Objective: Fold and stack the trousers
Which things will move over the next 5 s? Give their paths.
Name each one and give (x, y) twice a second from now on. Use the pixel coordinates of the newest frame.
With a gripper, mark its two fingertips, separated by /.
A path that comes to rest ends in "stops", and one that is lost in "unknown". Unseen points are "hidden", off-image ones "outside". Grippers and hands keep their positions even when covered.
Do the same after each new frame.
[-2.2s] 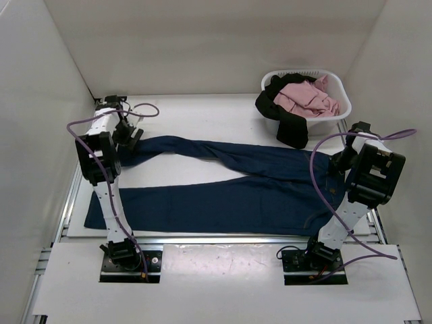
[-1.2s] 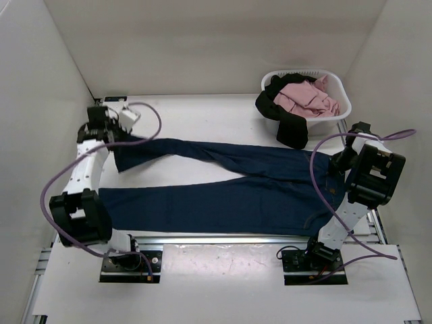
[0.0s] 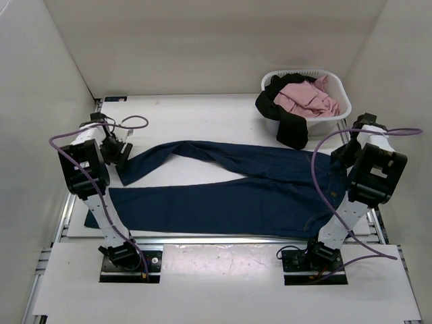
dark blue jeans: (229, 192) (229, 192) (228, 193) (228, 197) (229, 200) (229, 200) (229, 201) (229, 202) (229, 202) (228, 201) (222, 205)
robot's left gripper: (112, 165)/(125, 169) (118, 167)/(118, 167) (107, 155)/(108, 155) (99, 143)/(100, 143) (116, 185)/(122, 190) (117, 174)/(123, 176) (122, 196)/(130, 200) (102, 187)/(118, 190) (111, 196)/(116, 196) (109, 186)/(109, 186) (78, 164)/(78, 164)
robot's right gripper: (333, 165)/(337, 171) (324, 154)/(330, 163) (327, 158)/(327, 158) (337, 156)/(337, 156) (321, 175)/(321, 175) (323, 178)/(323, 178) (321, 181)/(321, 181) (324, 185)/(324, 185) (325, 184)/(325, 184) (327, 177)/(327, 177) (337, 172)/(337, 172)

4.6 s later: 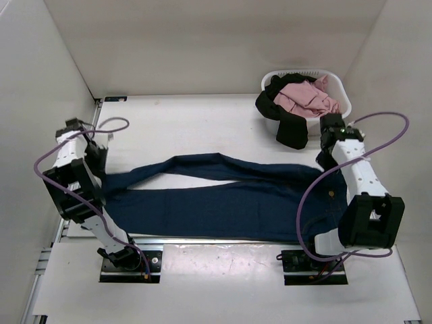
dark blue jeans: (228, 201) (220, 206) (223, 210) (221, 214) (223, 217) (224, 217) (225, 217) (225, 214) (225, 188) (223, 184) (223, 184)
robot's left gripper: (104, 178)/(104, 178) (78, 173)/(79, 173) (85, 203)/(85, 203) (72, 198)/(72, 198) (71, 213)/(71, 213) (65, 217)/(74, 222) (42, 192)/(60, 202) (93, 211)/(105, 220) (101, 182)/(114, 188) (65, 181)/(87, 181) (82, 202)/(99, 197)
robot's right gripper: (329, 170)/(329, 170) (337, 181)/(337, 181) (336, 213)/(336, 213) (338, 217)/(338, 217) (335, 229)/(335, 229) (336, 221)/(346, 240) (321, 200)/(332, 211) (311, 224)/(312, 225) (311, 183)/(312, 183) (319, 180)/(321, 181) (323, 199)/(324, 201)

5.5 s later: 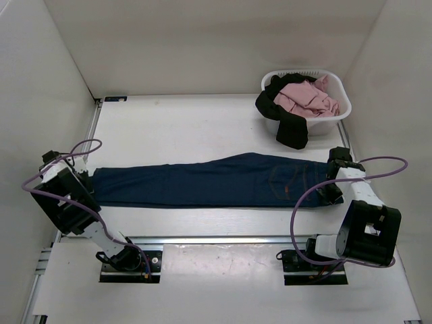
dark blue jeans: (223, 184) (222, 183) (220, 183) (221, 184) (221, 183) (221, 183) (221, 182) (223, 185) (203, 187) (199, 188) (199, 188)
robot's left gripper: (93, 200)/(93, 200) (102, 163)/(102, 163) (100, 168)/(101, 168) (90, 197)/(93, 197) (74, 206)/(88, 206) (72, 206)/(86, 205) (76, 205)/(90, 205) (85, 197)/(99, 198) (108, 195)/(121, 198) (107, 198)/(120, 200) (107, 199)/(120, 202)
robot's right gripper: (323, 200)/(324, 202) (321, 209)/(322, 210) (321, 209)/(322, 210) (322, 209)/(323, 210) (324, 194)/(339, 212) (319, 189)/(328, 209) (326, 188)/(326, 188) (341, 155)/(341, 155) (236, 168)/(236, 168) (222, 187)/(222, 187) (236, 185)/(236, 185)

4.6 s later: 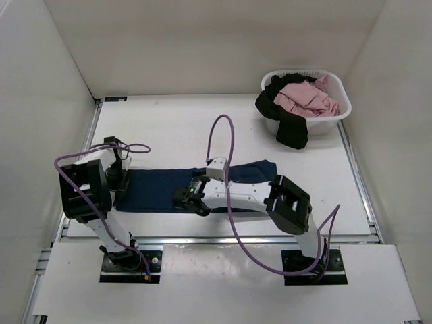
dark blue jeans: (199, 188) (199, 188) (200, 189) (201, 189) (202, 188) (211, 186) (241, 180) (257, 177) (231, 180) (216, 180) (212, 178)
robot's left gripper: (107, 198)/(120, 200) (106, 199)/(120, 202) (106, 199)/(120, 202) (101, 199)/(115, 202) (97, 197)/(112, 200) (99, 198)/(114, 201) (98, 196)/(114, 199) (100, 187)/(116, 190) (98, 188)/(114, 191) stops
robot's right gripper: (226, 187)/(226, 187) (226, 188)/(226, 188) (195, 198)/(213, 195) (213, 183)/(213, 183) (220, 172)/(242, 173) (263, 189)/(282, 198) (280, 195)/(280, 195) (310, 152)/(310, 152) (213, 156)/(213, 156) (197, 163)/(200, 162) (195, 172)/(214, 171)

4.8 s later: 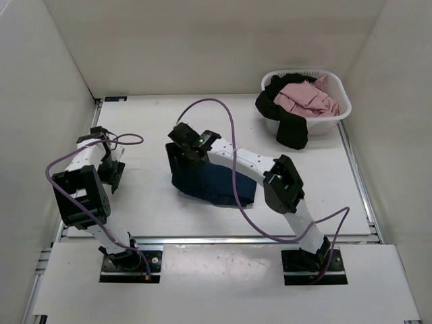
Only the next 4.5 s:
dark blue jeans: (212, 180) (211, 175) (210, 172) (209, 172) (208, 170) stops
black garment: (283, 112) (283, 112) (283, 112) (283, 112) (283, 112) (283, 112) (284, 112) (286, 115) (288, 122) (288, 122)
robot's left gripper: (97, 189)/(113, 192) (98, 188)/(115, 192) (114, 163)/(129, 167) (183, 152)/(190, 157) (175, 163)/(183, 166) (172, 147)/(182, 151) (166, 149)/(177, 152) (135, 128)/(155, 134) (85, 188)/(110, 188) (83, 193)/(109, 191)
robot's right gripper: (173, 171)/(191, 167) (236, 180)/(257, 186) (239, 173)/(252, 177) (251, 153)/(251, 153) (241, 177)/(241, 177) (236, 148)/(236, 148) (239, 151)/(239, 151) (248, 140)/(267, 147) (300, 156)/(322, 166) (299, 163)/(322, 172)

